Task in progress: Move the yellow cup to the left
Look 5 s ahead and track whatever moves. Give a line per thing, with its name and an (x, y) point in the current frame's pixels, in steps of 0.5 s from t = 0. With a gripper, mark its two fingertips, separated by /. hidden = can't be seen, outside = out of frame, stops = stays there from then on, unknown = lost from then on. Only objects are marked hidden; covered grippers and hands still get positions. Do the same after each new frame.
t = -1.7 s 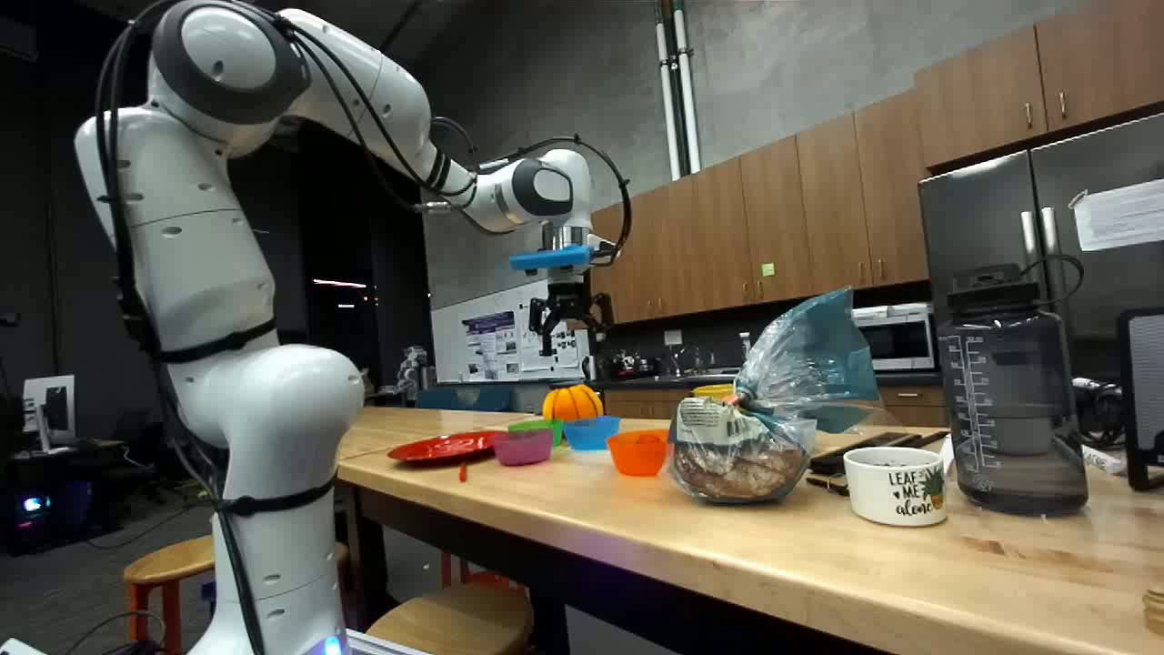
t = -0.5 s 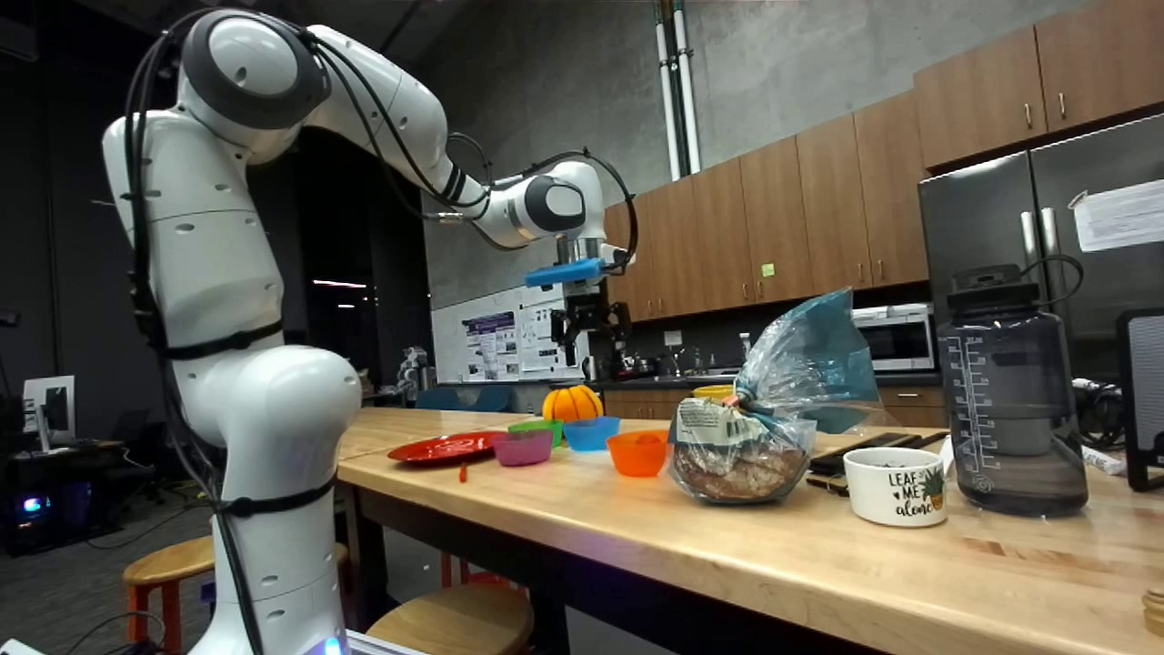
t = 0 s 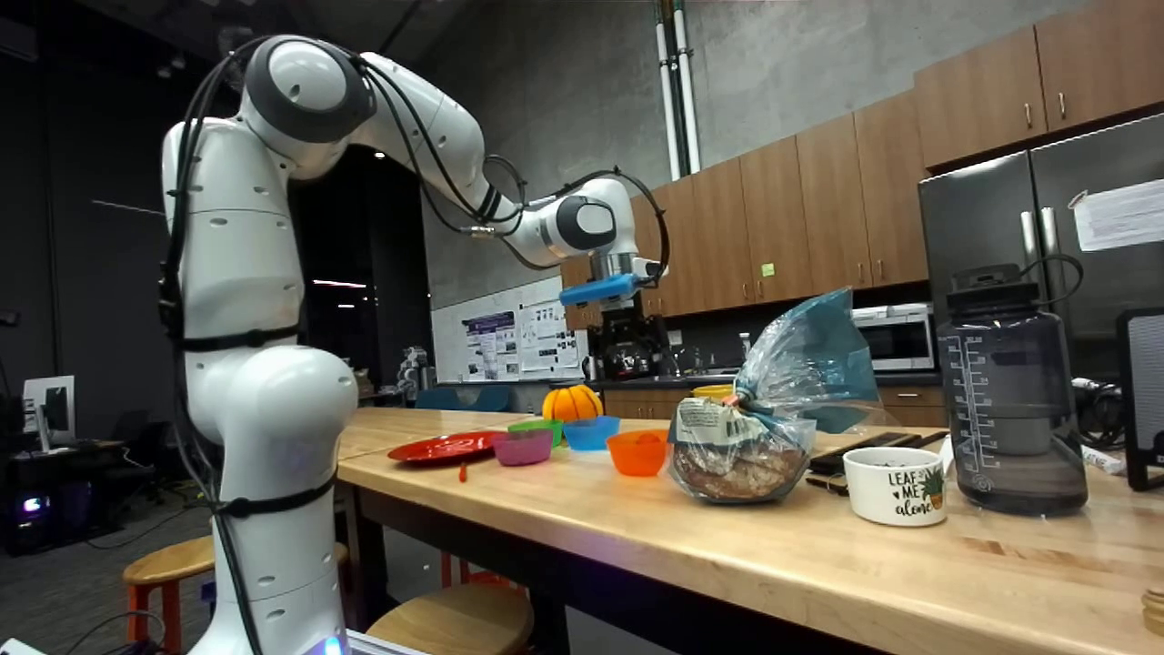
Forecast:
yellow mug: (720, 417) (720, 417) (720, 417) (720, 417) (712, 418) (699, 420) (676, 419) (652, 415) (635, 397) (605, 385) (575, 373)
gripper: (654, 377)/(612, 380) (692, 387)/(650, 391) (714, 376)/(672, 381) (708, 402)/(669, 403) (698, 413)/(682, 413) (684, 414)/(679, 414) (655, 414)/(650, 414) (634, 409)/(629, 408) (616, 390)/(611, 389) (589, 368)/(584, 367) (559, 355)/(554, 355)

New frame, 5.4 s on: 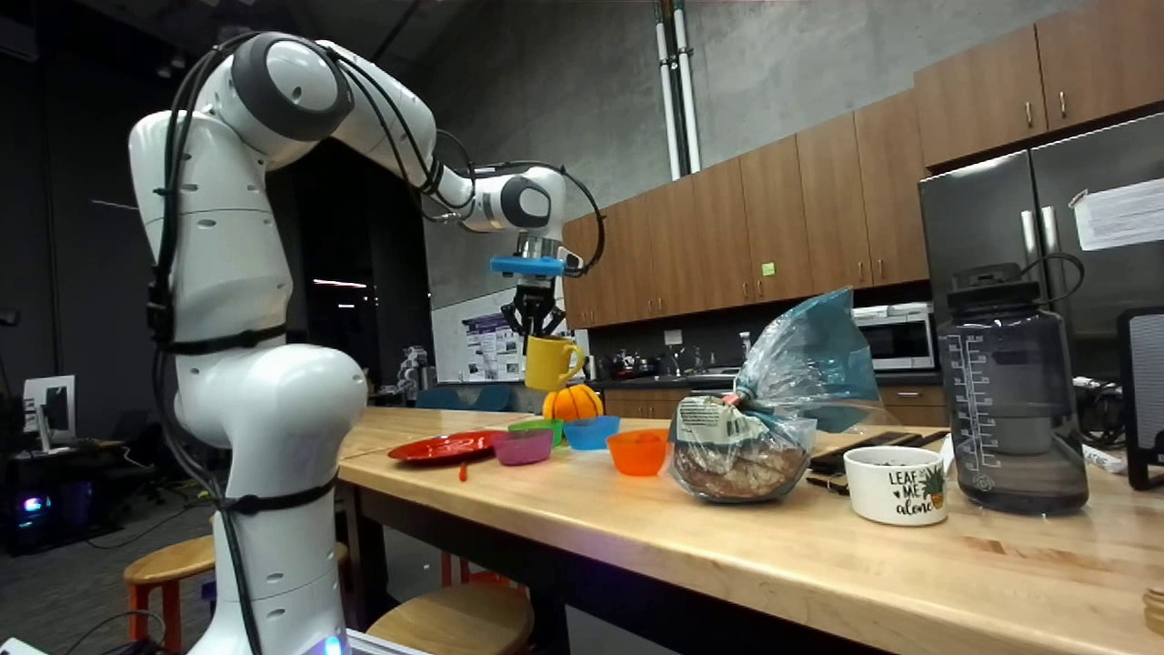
yellow mug: (551, 364) (517, 367) (489, 377) (473, 391) (477, 393) (488, 395) (492, 401) (495, 410) stops
gripper: (531, 358)/(527, 357) (500, 362)/(495, 362) (473, 371)/(468, 370) (456, 386)/(451, 385) (461, 387)/(456, 387) (471, 390)/(467, 391) (477, 398)/(473, 399) (480, 408)/(475, 409) stops

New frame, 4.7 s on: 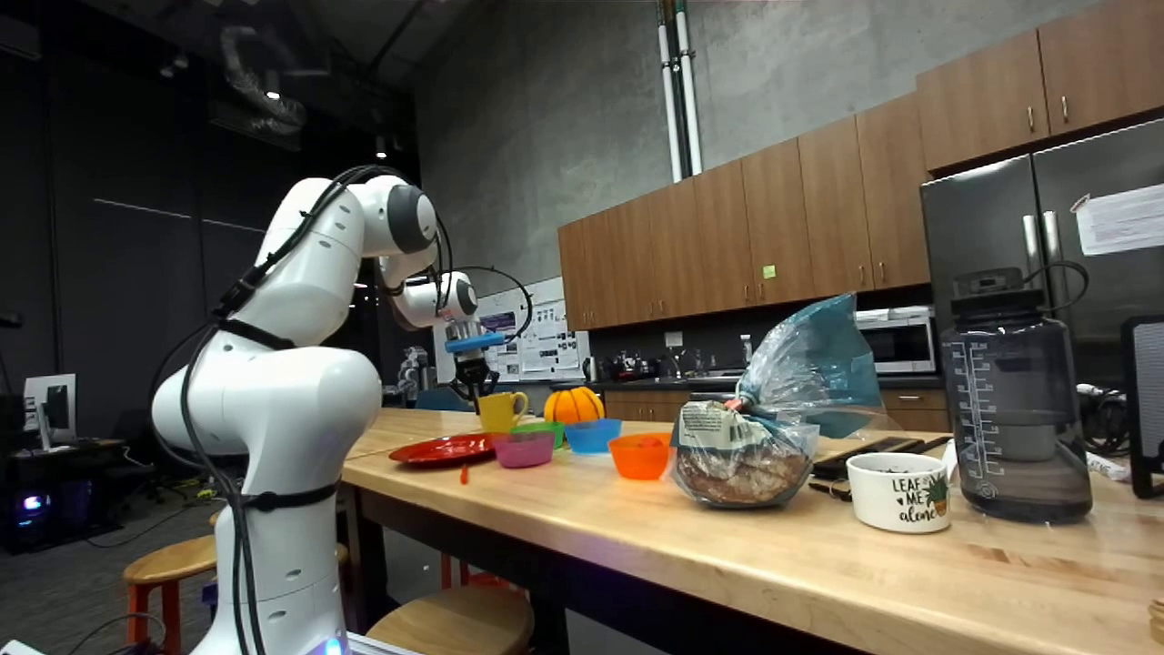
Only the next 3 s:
gripper: (483, 411)/(479, 412) (489, 408)/(480, 410) (504, 387)/(478, 393) (519, 356)/(484, 361) (537, 345)/(499, 346) (547, 344)/(508, 344) (551, 350)/(510, 348)

